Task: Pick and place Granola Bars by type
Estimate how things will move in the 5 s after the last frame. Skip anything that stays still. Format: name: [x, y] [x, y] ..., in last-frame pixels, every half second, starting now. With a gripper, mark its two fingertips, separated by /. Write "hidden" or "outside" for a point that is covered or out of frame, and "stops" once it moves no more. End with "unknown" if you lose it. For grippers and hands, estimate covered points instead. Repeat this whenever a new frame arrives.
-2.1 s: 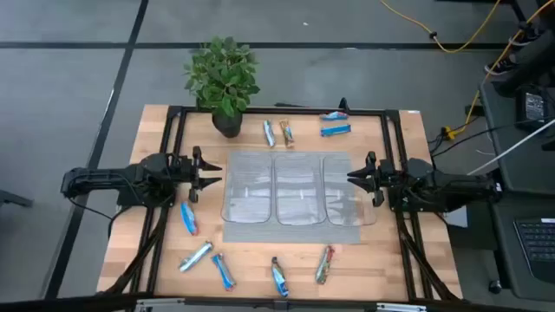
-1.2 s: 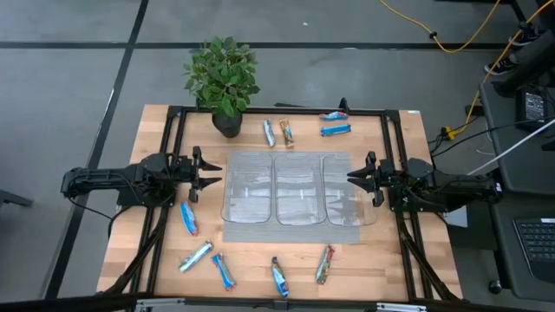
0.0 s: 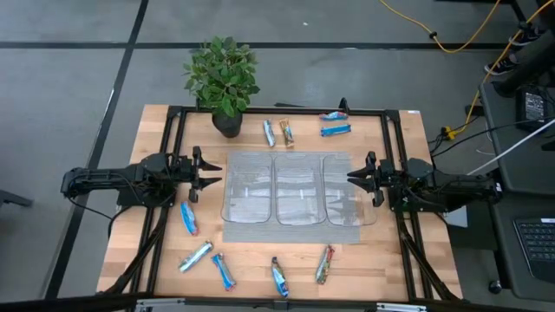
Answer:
robot's left gripper: [223, 171]/[223, 179] [223, 171]/[223, 179] [223, 171]/[223, 179] [223, 171]/[223, 179] [223, 171]/[223, 179] [223, 171]/[223, 179] [223, 171]/[223, 179] [223, 171]/[223, 179] [223, 170]/[222, 178] [211, 144]/[212, 150] [189, 136]/[188, 143]

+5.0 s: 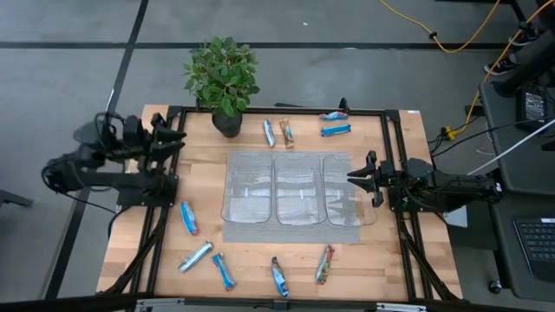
robot's left gripper: [189, 136]/[187, 143] [202, 156]/[201, 162] [205, 177]/[209, 180] [198, 201]/[204, 204] [186, 229]/[194, 232] [184, 230]/[198, 235] [183, 227]/[198, 231] [186, 227]/[198, 231] [191, 229]/[195, 231] [190, 229]/[190, 229] [195, 222]/[196, 222]

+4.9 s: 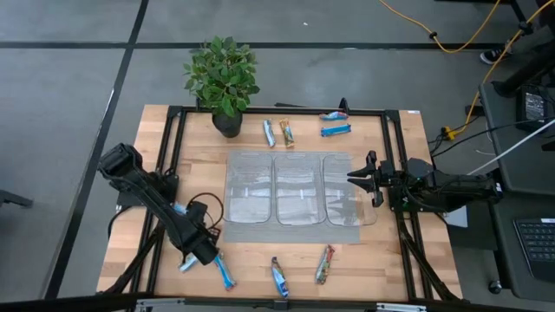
blue granola bar with red end: [186, 216] hidden [204, 166] [219, 157] [229, 152] [243, 158] hidden hidden hidden hidden hidden
robot's left gripper: [194, 225]/[194, 225] [201, 203]/[201, 203] [210, 181]/[210, 181] [220, 174]/[220, 174] [229, 167]/[230, 168] [244, 167]/[244, 167] [247, 186]/[247, 187] [249, 200]/[249, 200] [243, 201]/[244, 202] [243, 200]/[245, 205] [252, 200]/[255, 207]

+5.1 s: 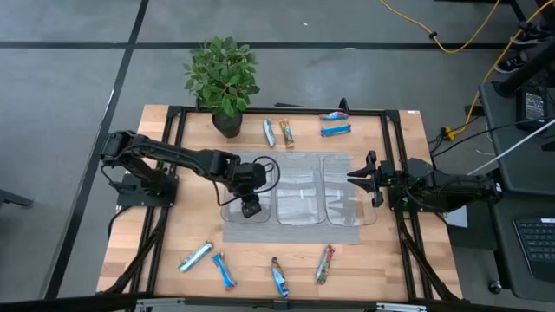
robot's left gripper: [256, 197]/[258, 204] [272, 194]/[274, 201] [269, 198]/[269, 205] [229, 234]/[228, 240] [197, 254]/[197, 261] [184, 260]/[185, 266] [188, 256]/[190, 263] [191, 252]/[197, 263] [194, 248]/[201, 258] [197, 249]/[203, 257] [199, 251]/[201, 253]

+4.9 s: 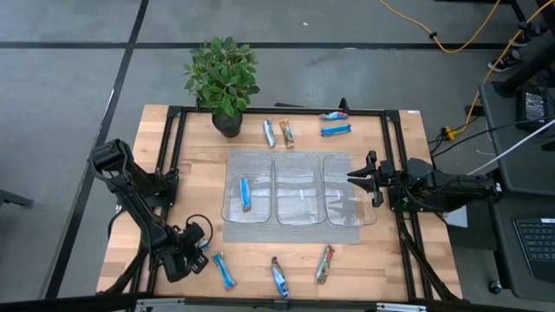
silver and light blue granola bar: [196, 257] [201, 264] [211, 267] [225, 258] [225, 227] [235, 208] [253, 191] [271, 173] [290, 162] [299, 165] [303, 174]
robot's left gripper: [198, 250]/[202, 253] [207, 261]/[207, 262] [214, 273]/[215, 274] [231, 257]/[231, 258] [230, 227]/[229, 228] [240, 207]/[240, 208] [252, 187]/[252, 187] [271, 174]/[271, 175] [295, 159]/[295, 160] [303, 167]/[303, 167] [307, 174]/[307, 175]

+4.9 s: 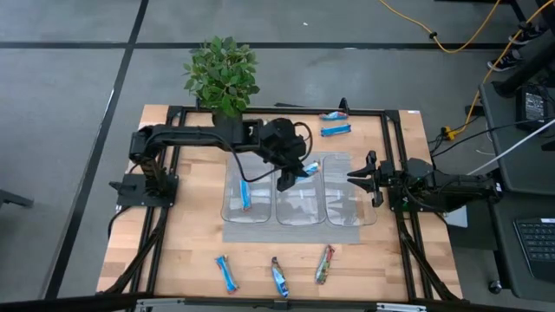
silver and light blue granola bar: [304, 173] [302, 178] [300, 183] [297, 189] [295, 193] stops
robot's left gripper: [307, 174]/[307, 175] [305, 176]/[306, 177] [305, 184]/[305, 185] [299, 191]/[299, 192] [298, 189]/[298, 194] [302, 185]/[301, 192] [297, 185]/[294, 193] [266, 213]/[262, 221] [233, 244]/[229, 252] [224, 257]/[220, 264] [224, 260]/[218, 268]

